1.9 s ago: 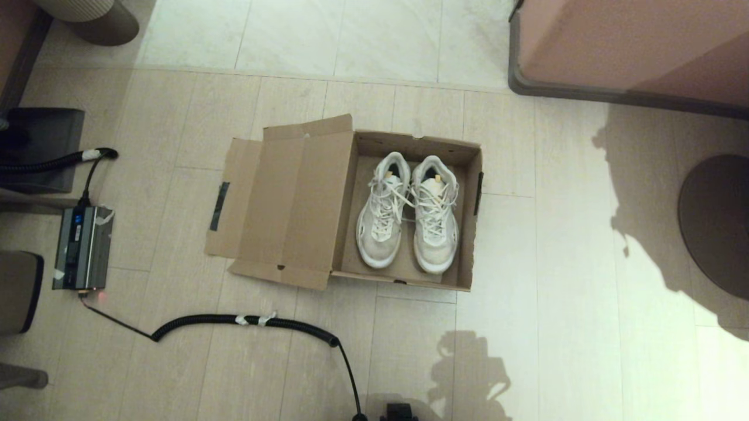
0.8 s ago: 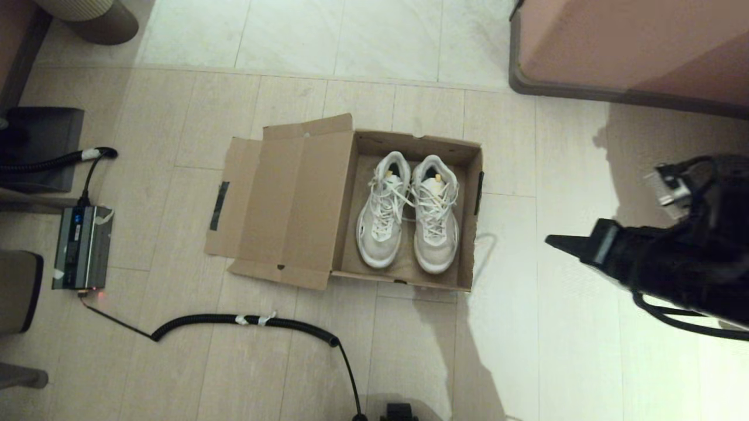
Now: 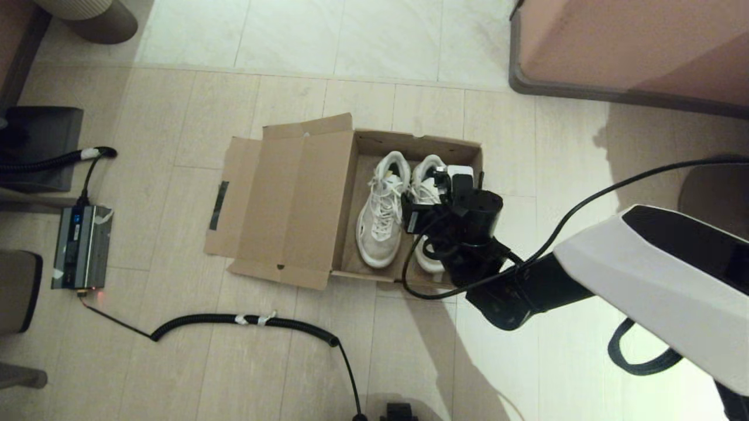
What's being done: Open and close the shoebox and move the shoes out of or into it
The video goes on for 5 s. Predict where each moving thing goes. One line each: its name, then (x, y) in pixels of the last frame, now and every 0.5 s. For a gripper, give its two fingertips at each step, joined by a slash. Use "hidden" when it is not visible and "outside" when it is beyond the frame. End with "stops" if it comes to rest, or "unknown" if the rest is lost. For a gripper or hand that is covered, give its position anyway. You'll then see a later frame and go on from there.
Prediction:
brown cardboard shoebox: (349, 206) (349, 206) (349, 206) (349, 206) (349, 206) (349, 206) (350, 191) stops
white sneaker: (383, 210) (383, 210) (383, 210) (383, 210) (386, 210) (389, 210) (398, 184) (403, 163) (450, 149) (491, 179) (533, 210)
white sneaker: (434, 215) (434, 215) (434, 215) (434, 215) (433, 214) (434, 213) (447, 187) (455, 169) (510, 156) (550, 187) (590, 218)
robot's right gripper: (403, 196)/(441, 197) (386, 202)/(428, 200) (396, 185)/(439, 184) (394, 191)/(437, 188) (410, 191)/(418, 191) (413, 190)/(415, 190) (425, 155)/(427, 155) (432, 134)/(434, 134) (509, 109)/(512, 109) (623, 141)/(626, 141) (630, 188)/(633, 188)

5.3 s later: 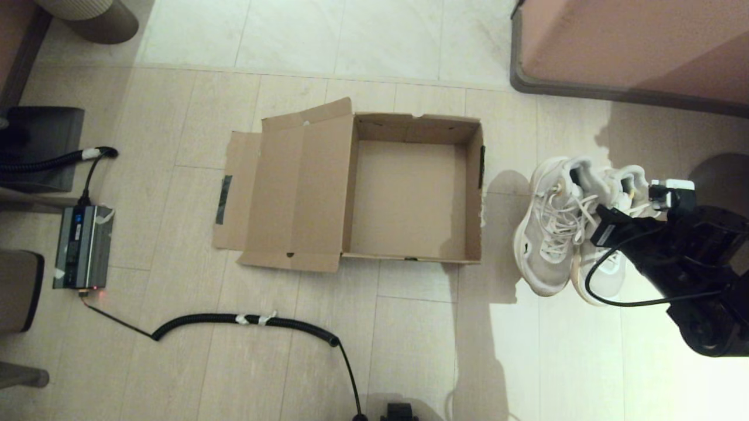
white sneaker: (555, 226) (540, 228) (525, 230) stops
white sneaker: (611, 235) (592, 237) (574, 237) (569, 240) stops
robot's right gripper: (613, 206)/(616, 207) (590, 211)/(592, 211) (572, 213)/(592, 214) (574, 205)/(615, 208) (679, 167)/(702, 168) outside outside outside stops

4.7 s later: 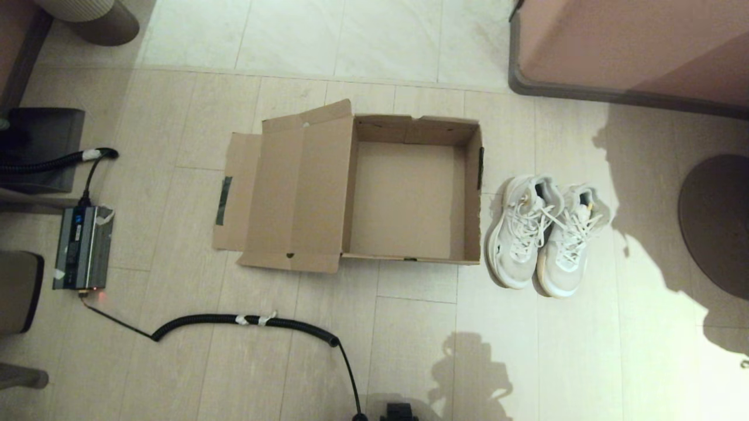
robot's left gripper: outside (54, 278)/(56, 277) (170, 219)/(172, 218) (173, 210)/(192, 203) (175, 207)/(199, 201) (195, 211)/(218, 206) (204, 220)/(227, 216) (213, 217)/(233, 210) (214, 216)/(235, 209) (220, 215)/(230, 212) (219, 214)/(220, 214)

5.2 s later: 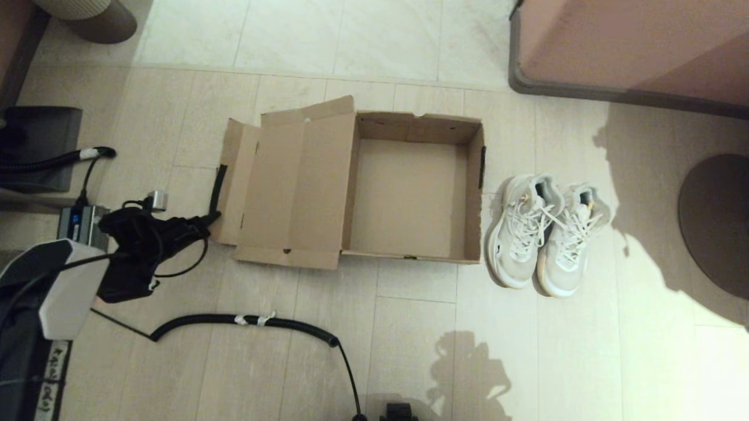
brown cardboard shoebox: (349, 185) (332, 160) (301, 137) (272, 132) (257, 138) (248, 151) (243, 168) (250, 195) (284, 224) (339, 248) (365, 256)
robot's left gripper: (209, 207)/(210, 207) (172, 162)/(173, 162) (124, 121)/(125, 121) (93, 115)/(94, 114) (85, 118)/(86, 117) (86, 115)/(86, 114) (105, 142)/(106, 141) (117, 193)/(117, 192) (130, 213)/(133, 209) (161, 273)/(177, 268) (174, 285)/(197, 277)
robot's right gripper: outside outside (743, 279)/(746, 279) (577, 242)/(579, 243) (506, 238)/(508, 238) (473, 236)/(475, 236) (448, 237)/(449, 237) (436, 237)/(437, 238) (429, 239)/(431, 240) (431, 243)/(432, 244) (558, 209)/(560, 209)

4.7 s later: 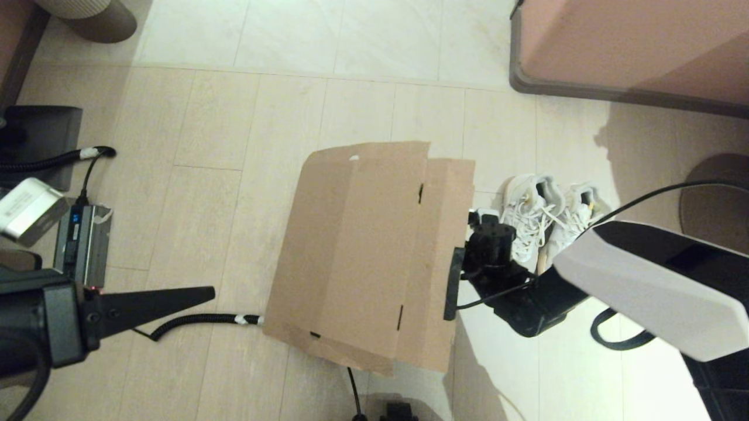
robot's left gripper: (172, 277)/(192, 271) (160, 275)/(187, 266) (108, 280)/(148, 271) (156, 297)/(157, 297) (57, 334)/(60, 334) outside outside outside outside outside outside
robot's right gripper: (461, 239)/(462, 240) (649, 190)/(652, 191) outside outside outside outside outside outside outside stops

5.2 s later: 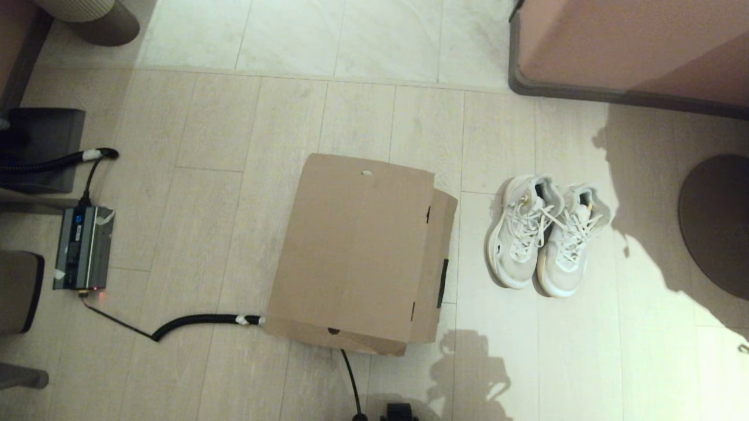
robot's left gripper: outside outside (120, 279)/(122, 278) (209, 219)/(209, 217) (225, 232)/(225, 231) (243, 252)/(244, 251) (259, 262)/(260, 261) (272, 266)/(273, 265) (262, 258)/(263, 257) (245, 246)/(246, 245) (267, 278)/(268, 278)
robot's right gripper: outside outside (618, 299)/(619, 300) (521, 271)/(522, 271) (491, 274)/(492, 274) (466, 283)/(467, 283) (454, 284)/(455, 284) (446, 284)/(447, 284) (438, 282)/(440, 283) (438, 282)/(439, 283) (439, 274)/(440, 275)

